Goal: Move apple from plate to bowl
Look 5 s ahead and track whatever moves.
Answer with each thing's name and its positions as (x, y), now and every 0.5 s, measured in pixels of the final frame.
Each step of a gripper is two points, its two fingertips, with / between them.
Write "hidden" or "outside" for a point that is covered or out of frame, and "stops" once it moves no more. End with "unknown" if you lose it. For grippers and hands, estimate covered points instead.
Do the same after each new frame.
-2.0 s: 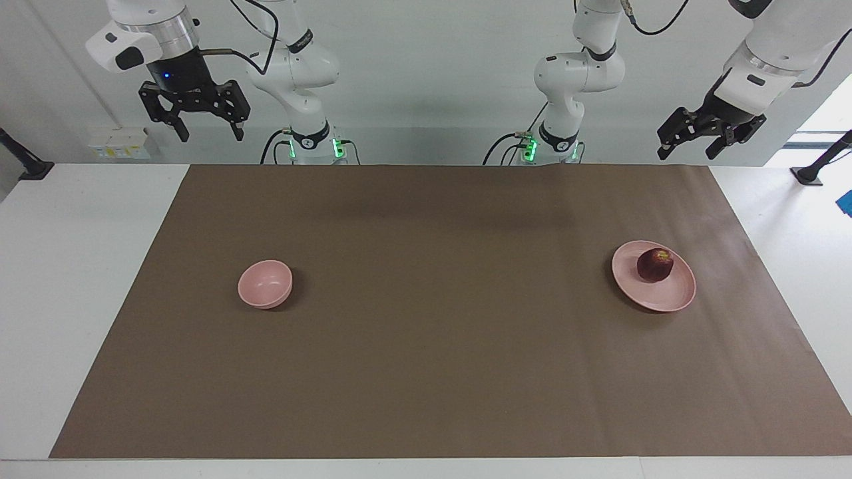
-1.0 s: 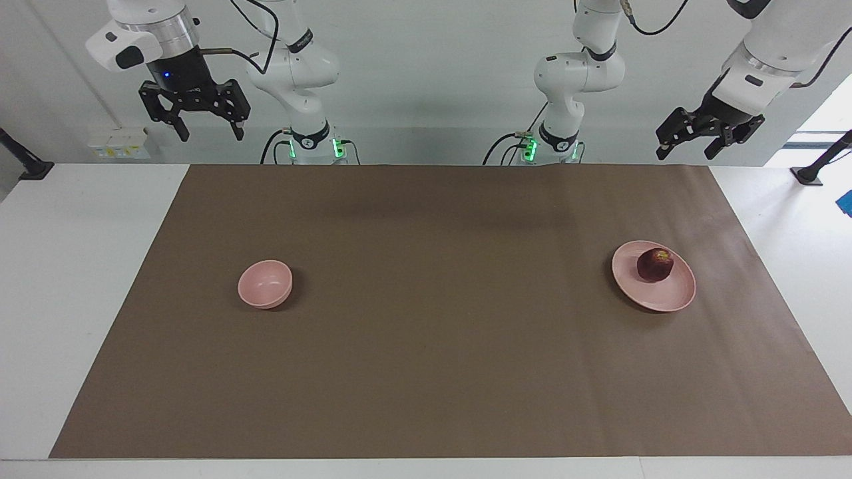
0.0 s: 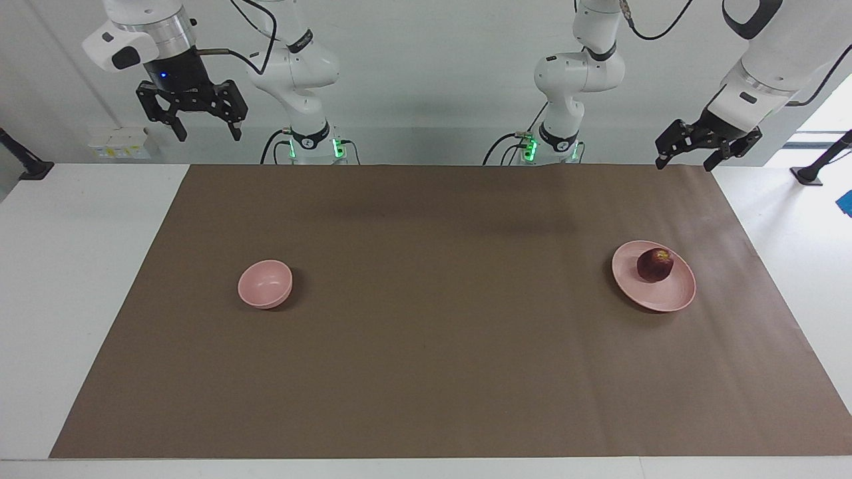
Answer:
dark red apple: (655, 265) (655, 265) (655, 265) (655, 265) (655, 265) (654, 265) (653, 265) (659, 263) (661, 253) (641, 239) (593, 228)
robot's left gripper: (661, 165)/(706, 167) (670, 190)/(714, 195) (665, 216)/(708, 222) (657, 240)/(696, 248) (645, 253)/(681, 261) (633, 262)/(669, 269) (636, 264)/(666, 271) (643, 264)/(673, 271) (648, 250)/(680, 258) (630, 231)/(664, 235) (577, 229)/(610, 231)
robot's right gripper: (186, 137)/(236, 137) (182, 137)/(232, 137) (182, 137)/(233, 137) (182, 137)/(233, 137) (182, 137)/(232, 137) (182, 137)/(232, 137) (181, 137)/(232, 137) (181, 136)/(232, 136) (194, 135)/(245, 133) (239, 173)/(285, 164) (299, 212)/(339, 201)

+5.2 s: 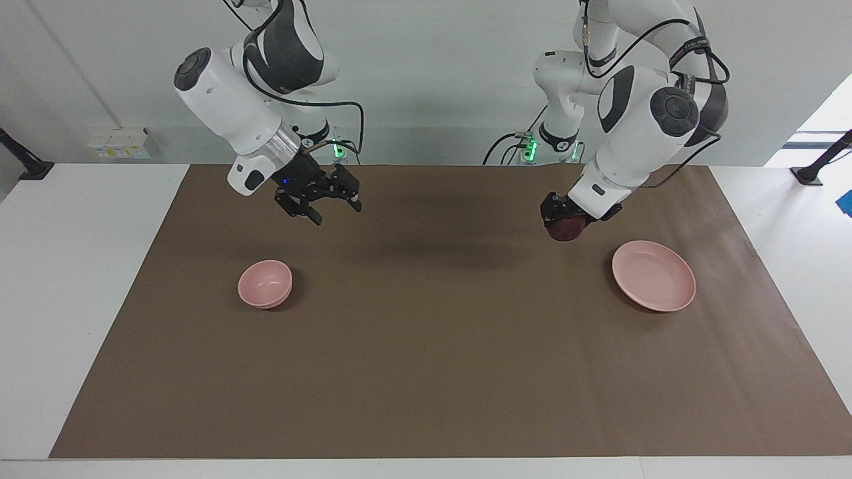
dark red apple: (564, 225) (510, 209) (470, 202) (443, 200) (421, 192) (403, 185) (397, 182) (387, 184) (349, 197) (294, 227) (266, 262)
robot's left gripper: (548, 224)/(580, 225) (496, 207)/(522, 206) (455, 206)/(472, 201) (436, 206)/(443, 193) (405, 197)/(411, 182) (395, 188)/(400, 174) (392, 185)/(397, 171) (399, 193)/(404, 178) (448, 226)/(453, 212) (481, 247)/(493, 235) (517, 237)/(541, 231)
robot's right gripper: (321, 221)/(357, 209) (361, 223)/(389, 208) (380, 217)/(402, 196) (392, 208)/(415, 186) (398, 196)/(418, 173) (400, 191)/(419, 168) (401, 191)/(418, 169) (398, 190)/(415, 168) (347, 204)/(366, 184) (281, 235)/(312, 223) (247, 270)/(284, 259)

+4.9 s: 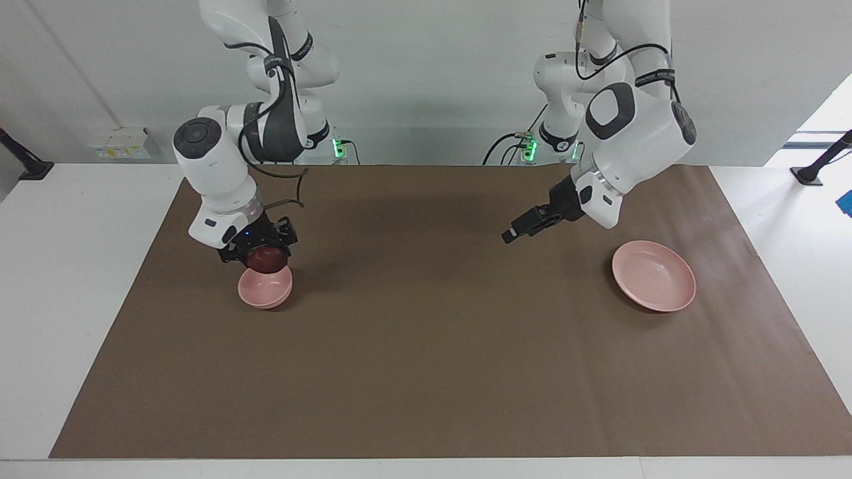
dark red apple: (268, 257) (262, 275) (262, 282) stops
robot's left gripper: (506, 240)/(527, 233) (567, 234)/(599, 232) (628, 231)/(672, 235) (666, 208)/(714, 214) (664, 183)/(710, 187) (664, 165)/(710, 169) stops
robot's right gripper: (250, 263)/(287, 252) (238, 283)/(275, 273) (241, 288)/(277, 278) (244, 291)/(279, 282) (246, 292)/(281, 283) (243, 292)/(282, 282) (242, 292)/(281, 283) (240, 287)/(281, 280) (236, 255)/(281, 251) (209, 172)/(258, 169) (198, 140)/(245, 137)

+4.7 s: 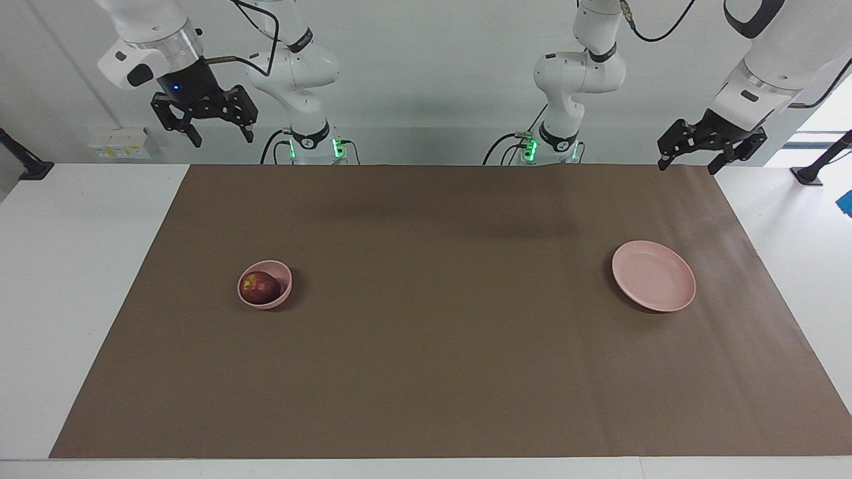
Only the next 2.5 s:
robot's right gripper: (201, 144)/(249, 140) (198, 142)/(246, 139) (186, 138)/(234, 137) stops

